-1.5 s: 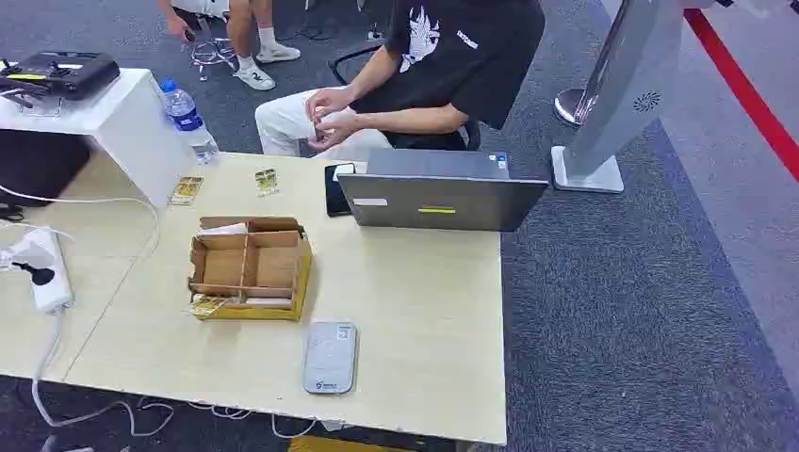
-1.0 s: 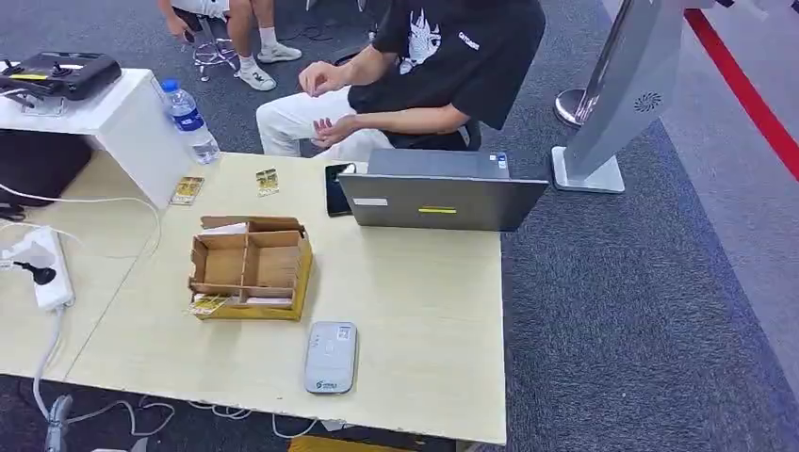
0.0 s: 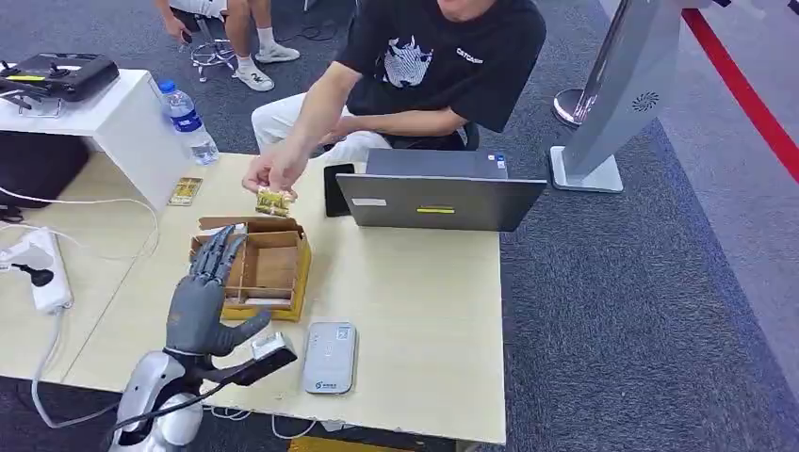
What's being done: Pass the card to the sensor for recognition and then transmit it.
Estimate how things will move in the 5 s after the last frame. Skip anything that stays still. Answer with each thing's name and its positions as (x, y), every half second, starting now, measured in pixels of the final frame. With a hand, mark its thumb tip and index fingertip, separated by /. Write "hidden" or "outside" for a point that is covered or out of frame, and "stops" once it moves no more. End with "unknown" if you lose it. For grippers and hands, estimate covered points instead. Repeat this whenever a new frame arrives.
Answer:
yellow printed card: (273, 202) (285, 218) (296, 233) (309, 261) (323, 307) (337, 352) (324, 330) (293, 262) (286, 220) (294, 195) (302, 170)
left robot hand: (268, 315)/(241, 237) (282, 292)/(267, 238) (295, 270)/(294, 239) (308, 274)/(315, 258) (321, 319)/(328, 303) (333, 364)/(342, 349) (319, 342)/(327, 327) (287, 275)/(293, 259) (267, 270)/(274, 246) (255, 307)/(265, 268) (242, 344)/(255, 290)
human hand on the left: (276, 190)/(262, 190) (287, 205)/(273, 205) (298, 220)/(283, 221) (317, 197)/(305, 197) (347, 119)/(343, 116) (377, 41)/(382, 35) (356, 75)/(358, 68) (301, 183)/(294, 178) (282, 212)/(274, 210) (288, 187)/(283, 190) (295, 163)/(293, 170)
human hand on the right: (321, 132)/(312, 139) (318, 127)/(311, 135) (316, 122)/(310, 132) (315, 120)/(311, 131) (317, 123)/(315, 134) (319, 126)/(318, 136) (324, 128)/(323, 139) stops

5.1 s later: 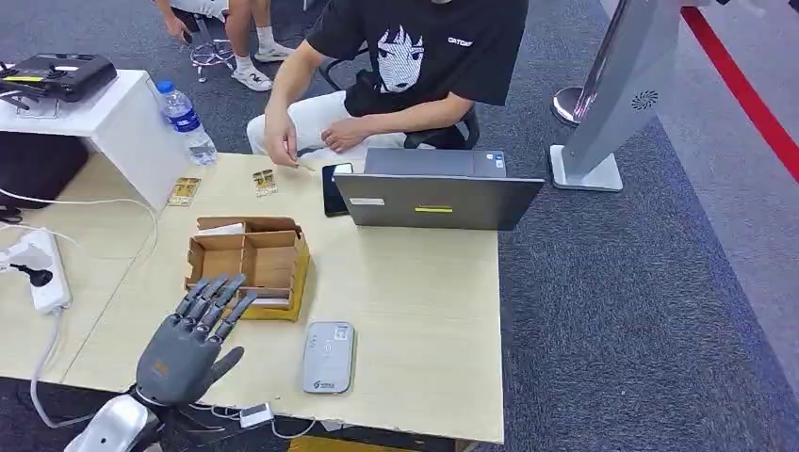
yellow printed card: (303, 165) (305, 175) (307, 184) (307, 184) (307, 184) (299, 191) (259, 230) (237, 281) (223, 304) stops
yellow printed card: hidden hidden (207, 305) (205, 308) (191, 326) (179, 340) (177, 341) (176, 341) hidden hidden hidden
left robot hand: (240, 351)/(253, 295) (223, 337)/(237, 278) (212, 326)/(227, 265) (220, 323)/(232, 268) (203, 316)/(211, 282) (191, 311)/(196, 290) (197, 315)/(202, 273) (200, 321)/(205, 263) (206, 322)/(213, 261) (217, 323)/(227, 263) (224, 327)/(236, 268)
human hand on the left: (296, 159)/(295, 166) (284, 188)/(271, 197) (279, 213)/(254, 225) (298, 222)/(265, 238) (304, 219)/(270, 237) (302, 221)/(269, 239) (273, 237)/(238, 253) (270, 249)/(237, 264) (286, 233)/(260, 253) (292, 220)/(270, 243) (292, 220)/(271, 243)

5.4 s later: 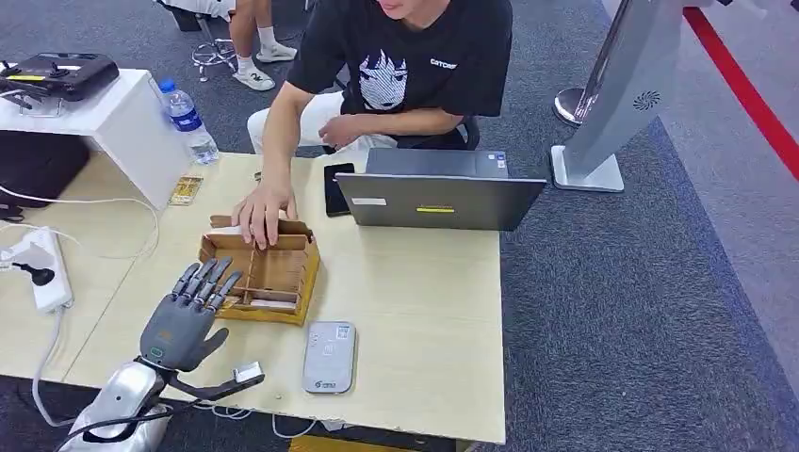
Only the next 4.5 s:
yellow printed card: (220, 302) (220, 302) (220, 303) (220, 303) (210, 306) (198, 251) (192, 240) (216, 195) (250, 179) (261, 185)
left robot hand: (226, 330)/(240, 273) (223, 332)/(238, 275) (213, 333)/(227, 275) (211, 322)/(216, 301) (205, 313)/(210, 300) (190, 262)/(195, 247) (184, 254)/(187, 238) (185, 267)/(166, 223) (101, 369)/(66, 286) outside
human hand on the left: (292, 220)/(272, 243) (291, 221)/(275, 243) (290, 221)/(275, 243) (290, 221)/(275, 245) (261, 196)/(231, 217) (182, 189)/(166, 202) (191, 214)/(175, 217) (214, 185)/(201, 188) (256, 165)/(232, 175) (265, 176)/(249, 184)

